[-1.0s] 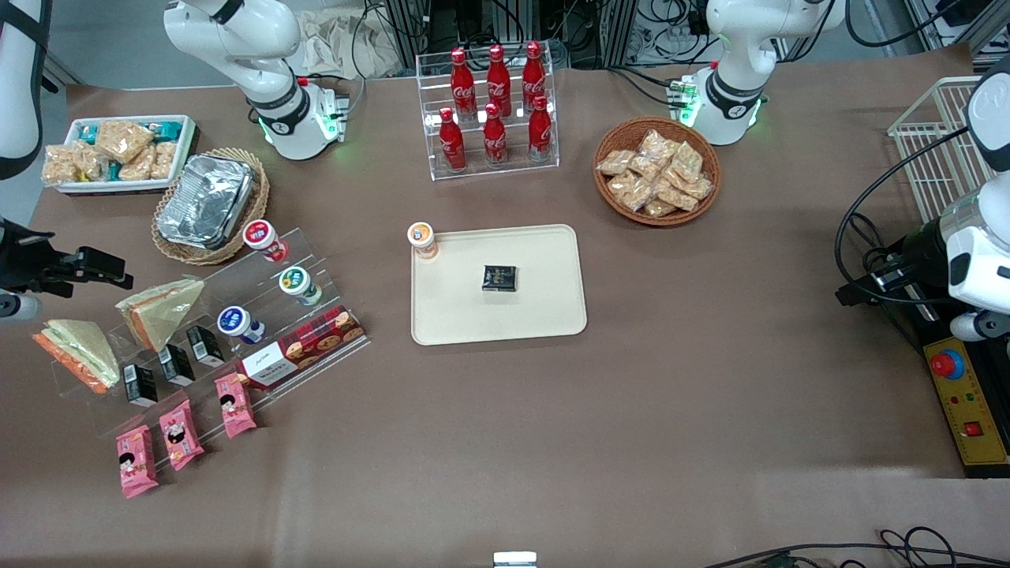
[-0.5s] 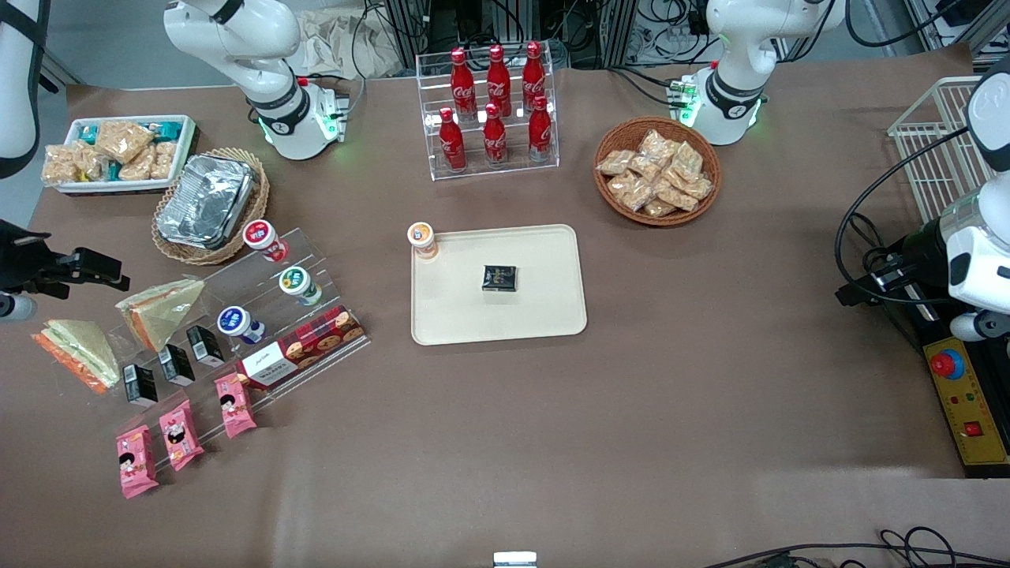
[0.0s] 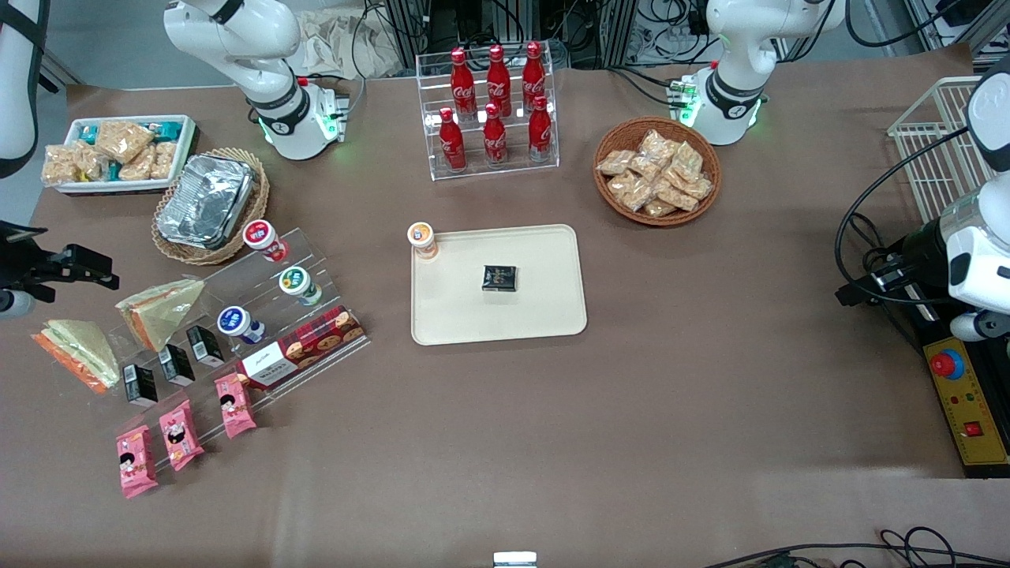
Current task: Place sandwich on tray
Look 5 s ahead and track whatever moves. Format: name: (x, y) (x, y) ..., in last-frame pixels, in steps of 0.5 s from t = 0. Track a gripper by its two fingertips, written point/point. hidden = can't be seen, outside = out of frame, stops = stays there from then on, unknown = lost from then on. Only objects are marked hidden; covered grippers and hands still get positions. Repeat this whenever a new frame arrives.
wrapped triangular sandwich: (80, 353) (80, 353) (80, 353) (80, 353) (80, 353) (80, 354) (80, 358) (55, 372) (89, 379) (219, 363) (360, 332)
gripper: (58, 295)/(116, 284) (14, 297)/(74, 276) outside/(48, 286) (28, 340)/(75, 309) (45, 350)/(89, 319) (64, 351)/(95, 328) (73, 348)/(90, 336) (36, 366)/(48, 357) (64, 369)/(74, 360) (194, 363)/(200, 352) (353, 331)/(353, 321)

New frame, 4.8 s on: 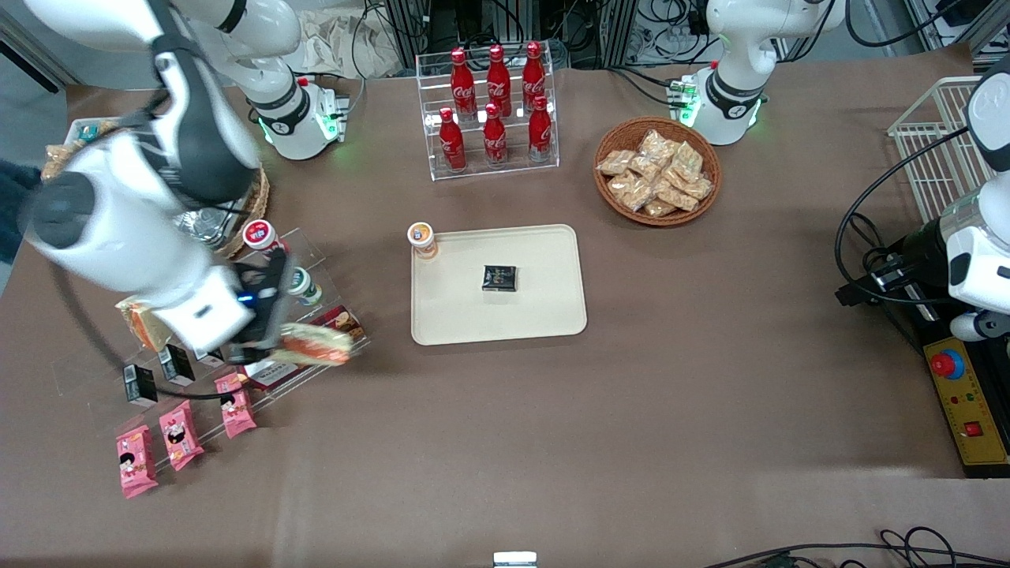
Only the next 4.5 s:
wrapped triangular sandwich: (309, 342) (414, 321) (457, 311) (479, 305) (482, 303) (487, 299) stops
gripper: (289, 344)/(291, 334) (395, 328)/(394, 318) (456, 317)/(453, 309) (475, 311)/(472, 304) (480, 306)/(477, 299) (484, 302)/(481, 288) (475, 308)/(471, 271) (460, 288)/(467, 249) (386, 292)/(408, 252) (241, 336)/(289, 301)

